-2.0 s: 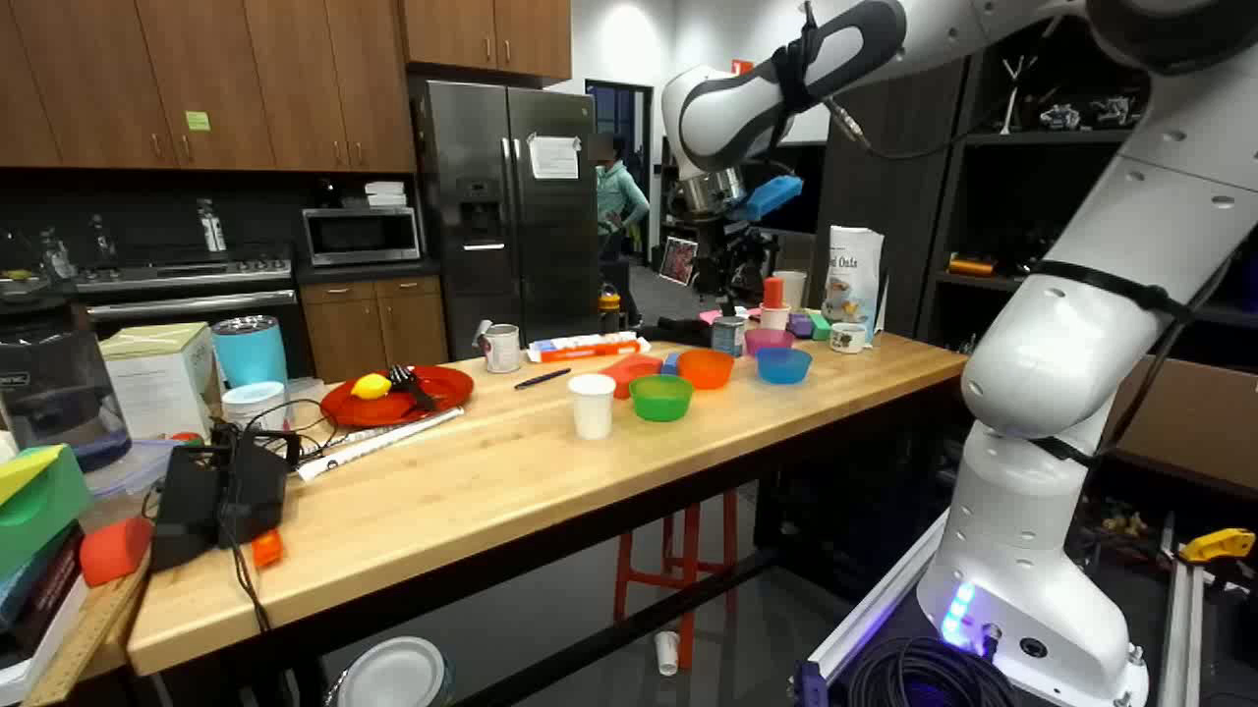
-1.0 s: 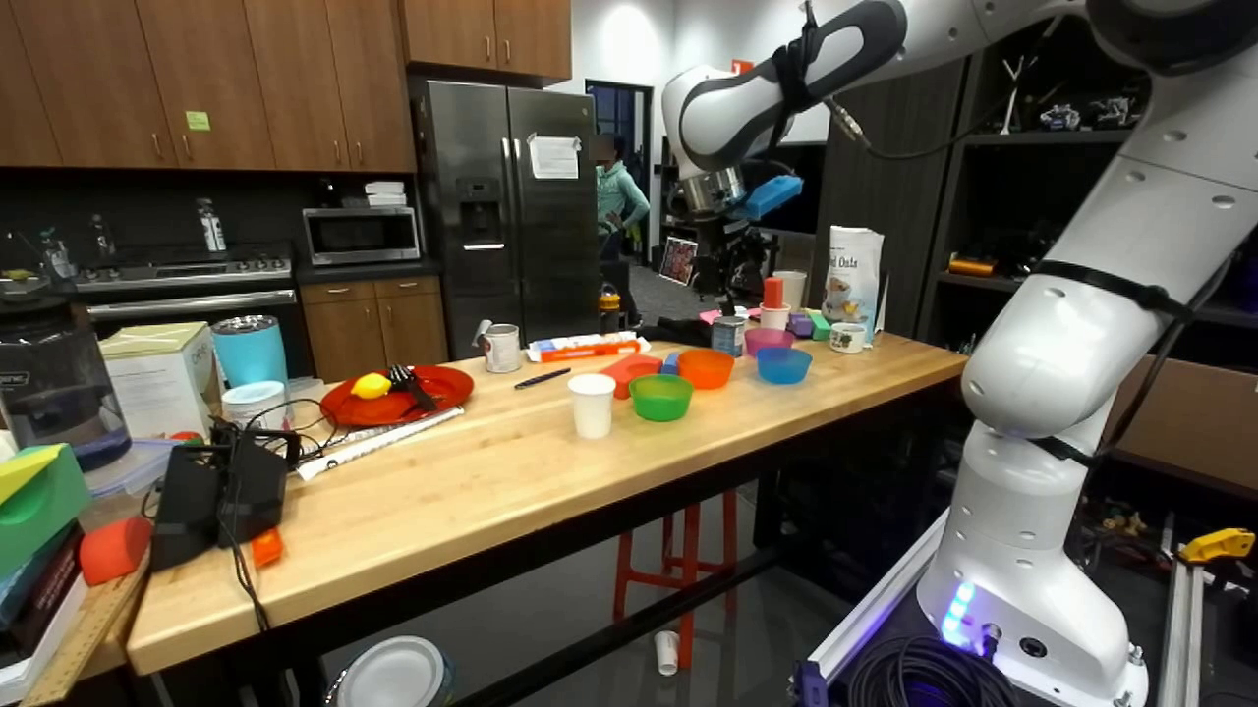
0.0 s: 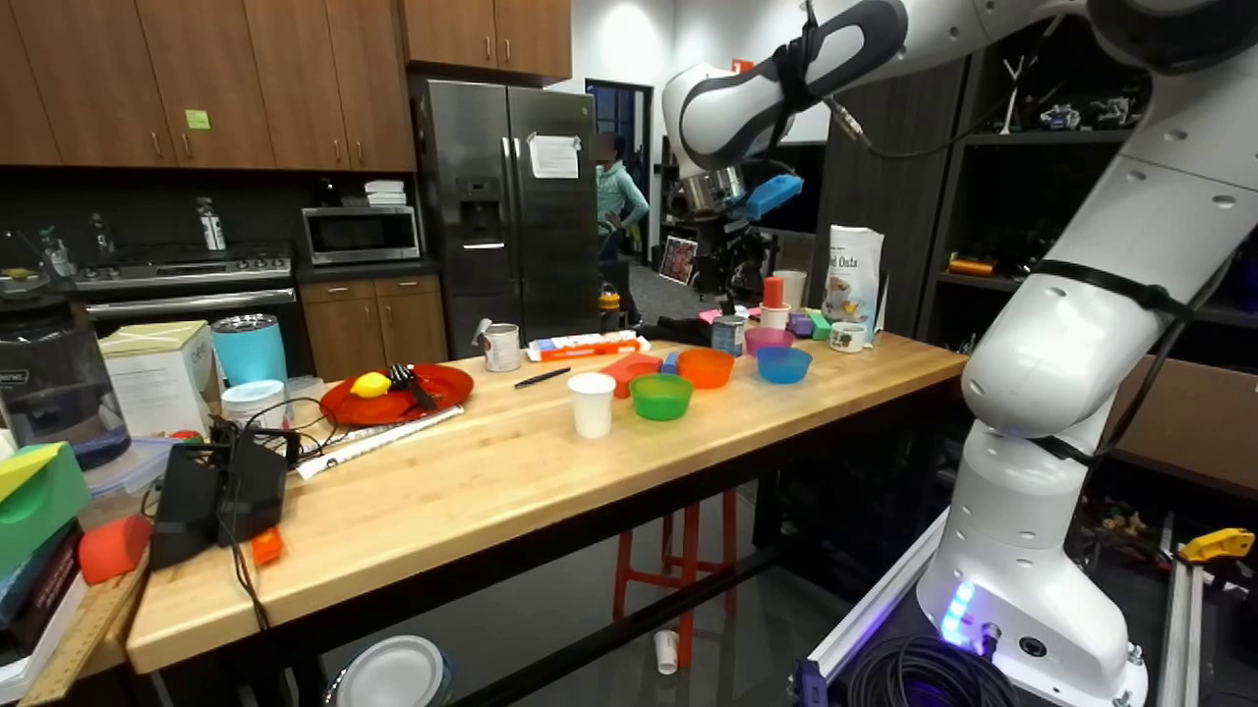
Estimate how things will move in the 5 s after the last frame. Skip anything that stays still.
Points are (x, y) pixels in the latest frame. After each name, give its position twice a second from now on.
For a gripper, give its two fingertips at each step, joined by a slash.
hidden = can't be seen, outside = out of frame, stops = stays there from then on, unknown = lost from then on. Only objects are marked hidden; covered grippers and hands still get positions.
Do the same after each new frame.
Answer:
gripper: (757, 295)/(731, 316) (757, 295)/(731, 316) (757, 295)/(731, 316) (757, 295)/(731, 316) (757, 295)/(731, 316) (757, 295)/(731, 316) (755, 279)/(730, 301) (711, 196)/(692, 217) (630, 233)/(612, 244) (613, 285)/(596, 287) (607, 313)/(591, 310)

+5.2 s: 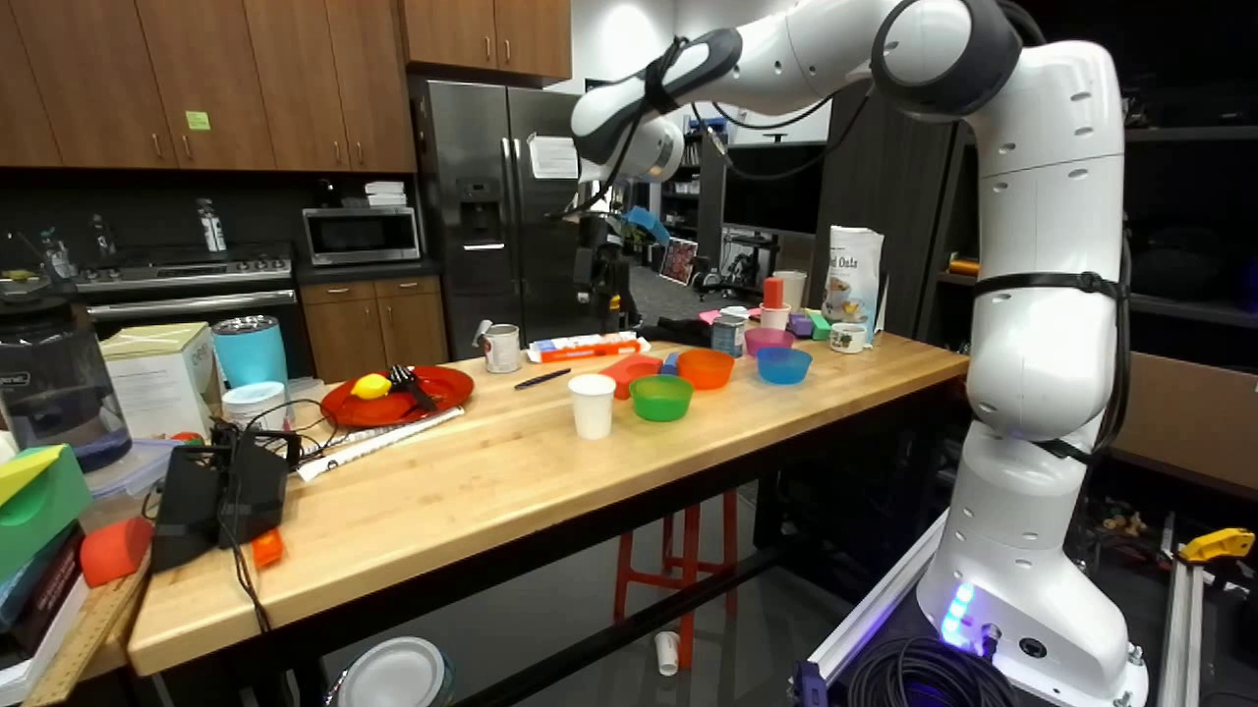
gripper: (602, 322)/(586, 320) (596, 335)/(577, 332) (620, 341)/(600, 333) (635, 336)/(610, 327) (615, 341)/(590, 333) (600, 353)/(575, 345) (589, 354)/(566, 347) (595, 358)/(569, 348) (594, 376)/(558, 359) (591, 385)/(548, 365) (585, 382)/(538, 363)

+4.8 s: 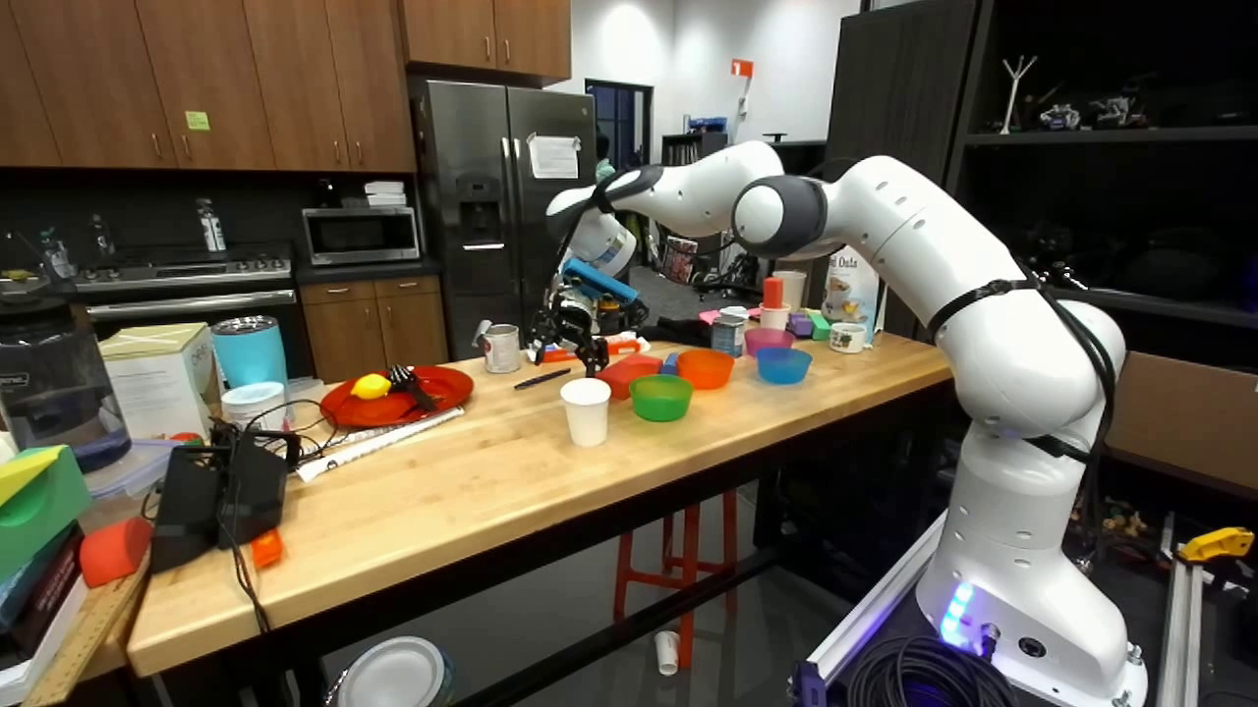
gripper: (589, 383)/(542, 364) (581, 378)/(533, 359) (589, 359)/(539, 340) (591, 359)/(539, 343) (596, 365)/(543, 350) (592, 369)/(540, 353) (586, 353)/(534, 339) (589, 328)/(538, 323) (606, 293)/(560, 301) (620, 280)/(575, 297) (609, 279)/(577, 302)

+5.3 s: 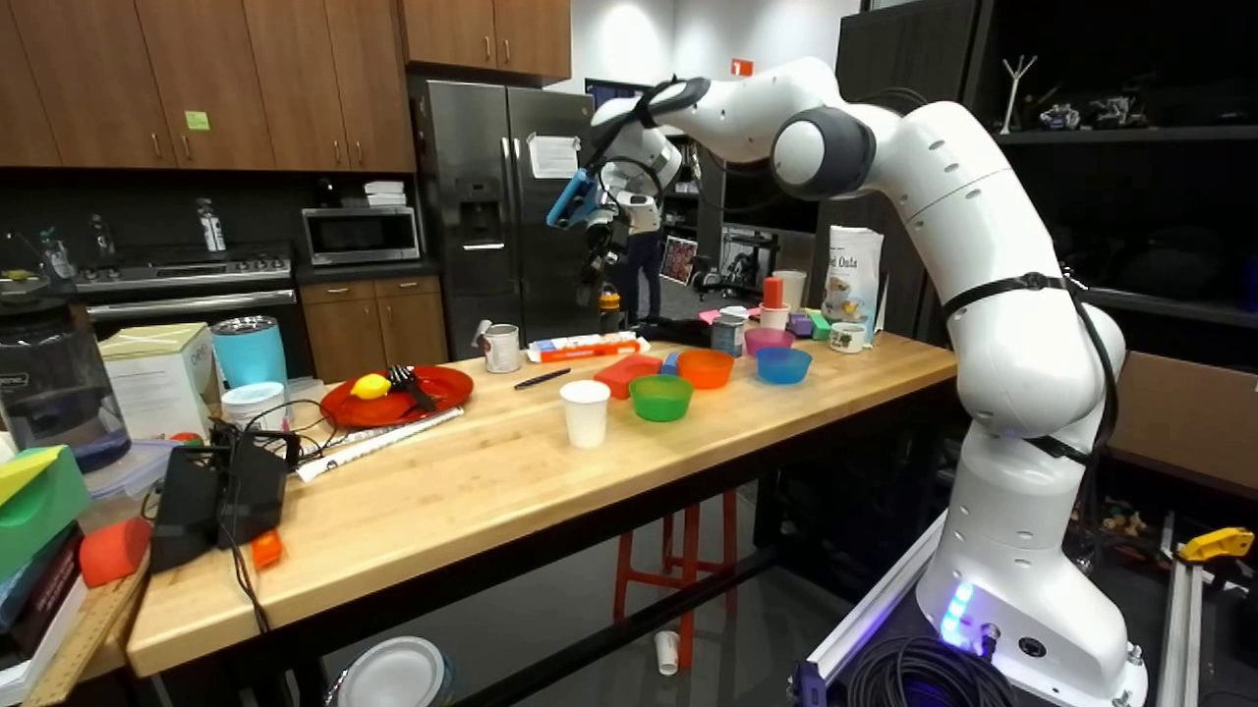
orange bowl: (706, 369) (706, 369) (706, 369) (706, 369) (706, 369) (706, 369) (706, 369) (706, 369) (712, 370) (722, 371) (732, 373)
gripper: (605, 278)/(582, 303) (602, 273)/(598, 302) (597, 268)/(608, 299) (609, 289)/(631, 317) (661, 332)/(691, 351) (674, 349)/(709, 363) (675, 349)/(710, 363) (675, 349)/(710, 363) (675, 349)/(710, 363) (675, 349)/(710, 363) (712, 366)/(750, 374)

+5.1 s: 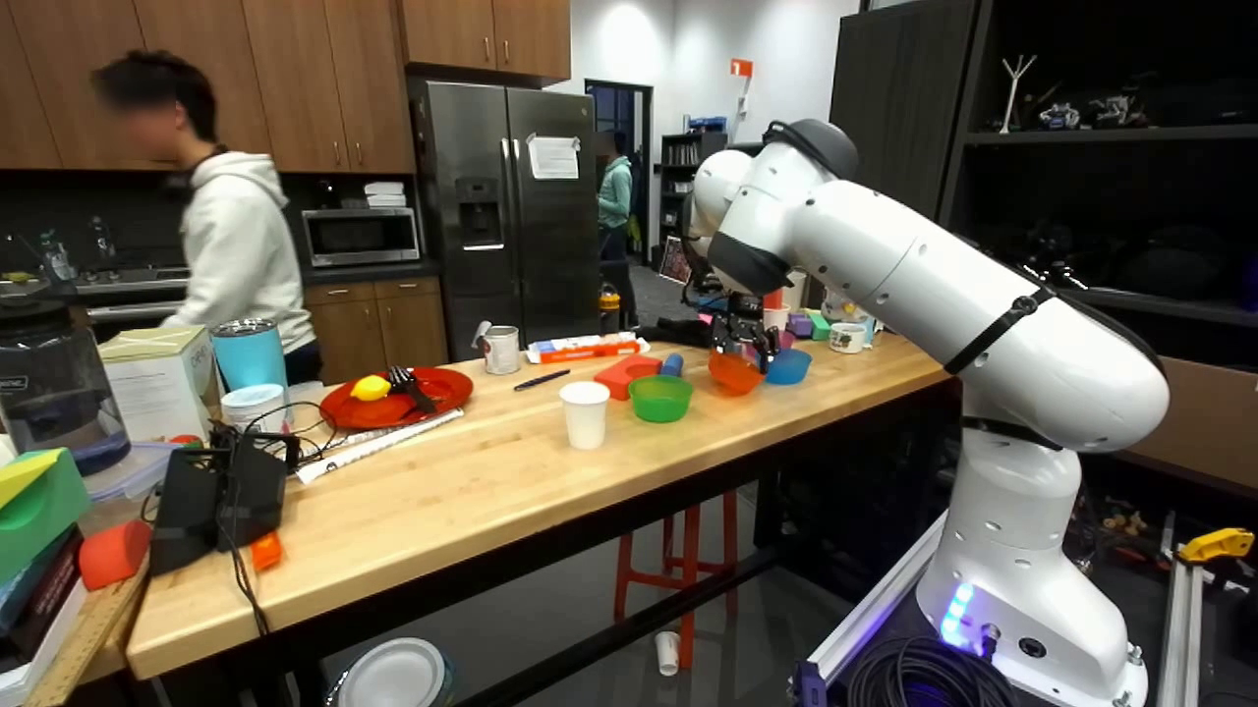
gripper: (724, 368)/(763, 374) (727, 368)/(766, 373) (734, 356)/(773, 361) (740, 327)/(781, 329) (745, 353)/(786, 351) (744, 356)/(785, 354) (750, 369)/(791, 365) (760, 372)/(789, 369) (773, 374)/(778, 373) (780, 357)/(782, 357) (792, 323)/(793, 323)

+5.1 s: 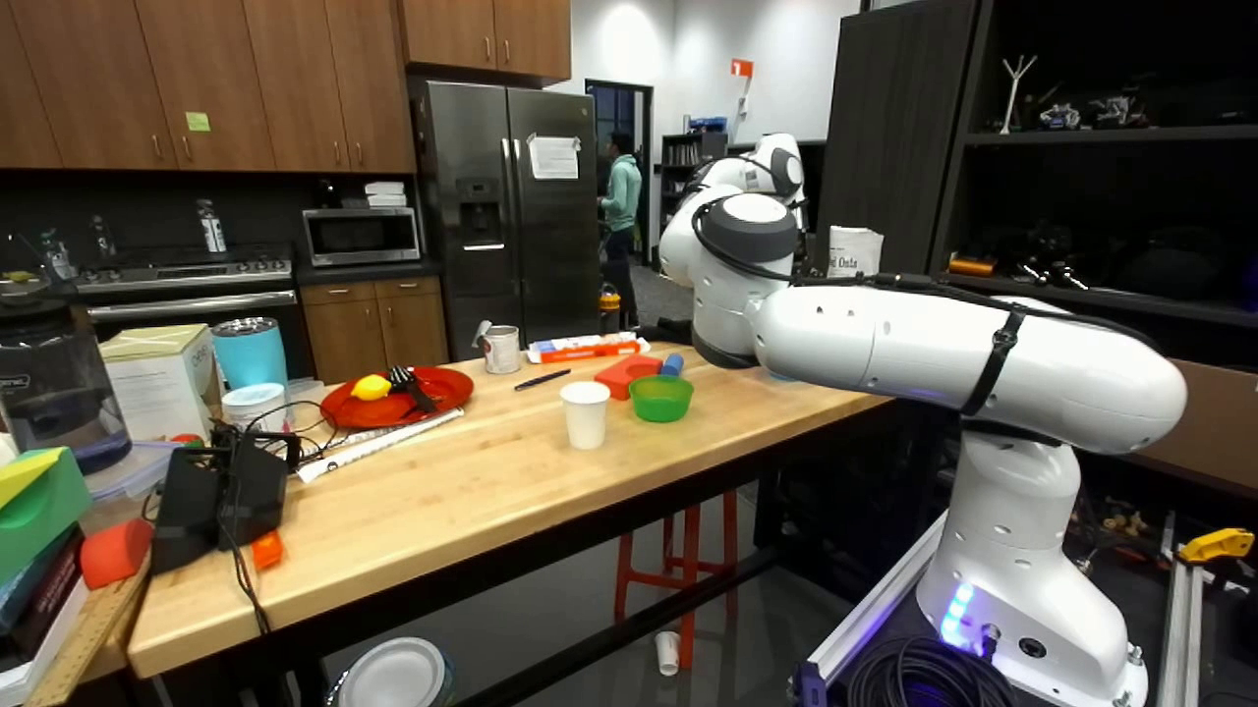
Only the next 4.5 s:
gripper: (795, 323)/(797, 322) (826, 336)/(828, 336) (868, 348)/(870, 348) (872, 339)/(874, 339) (881, 326)/(883, 326) (817, 341)/(819, 341) (790, 351)/(803, 352) (789, 339)/(822, 342) (790, 324)/(832, 327) (788, 337)/(830, 340)

